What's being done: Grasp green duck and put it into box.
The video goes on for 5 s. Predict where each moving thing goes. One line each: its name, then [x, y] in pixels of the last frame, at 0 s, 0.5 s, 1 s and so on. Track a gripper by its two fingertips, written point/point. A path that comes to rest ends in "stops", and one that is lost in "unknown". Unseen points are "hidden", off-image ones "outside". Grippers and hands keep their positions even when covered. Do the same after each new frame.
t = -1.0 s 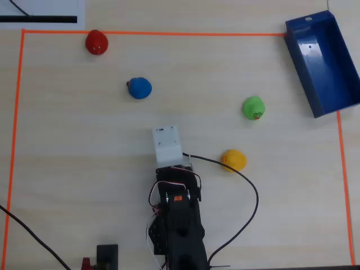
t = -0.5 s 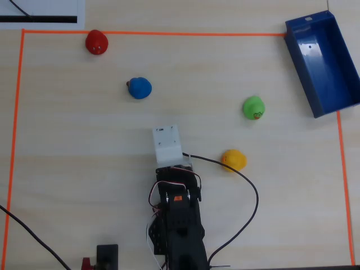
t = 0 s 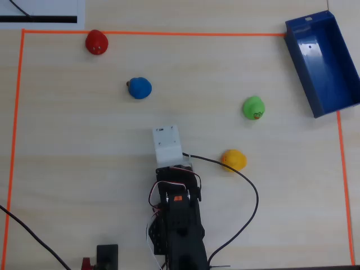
gripper: [174, 168]/[172, 168] [174, 168]/[172, 168] [174, 168]/[172, 168] [183, 131]/[183, 131] [269, 35]/[260, 30] [305, 81]/[288, 65] [272, 95]/[251, 84] [266, 100]/[245, 90] [264, 108]/[244, 98] [265, 107]/[253, 101] [274, 97]/[269, 95]

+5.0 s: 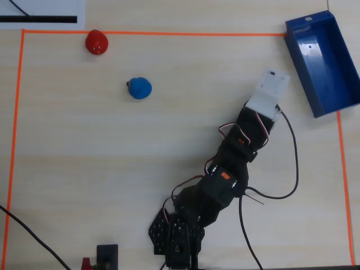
green duck: hidden hidden hidden [328, 53] [331, 59] [333, 67] [333, 70] stops
gripper: [274, 97]/[269, 95] [316, 60]/[313, 57] [339, 52]/[336, 49] [338, 52]/[331, 45] [338, 52]/[328, 42] [343, 51]/[330, 38] [327, 37]/[317, 26] [229, 81]/[227, 80] [175, 151]/[175, 151] [173, 169]/[173, 169] [176, 169]/[173, 169]

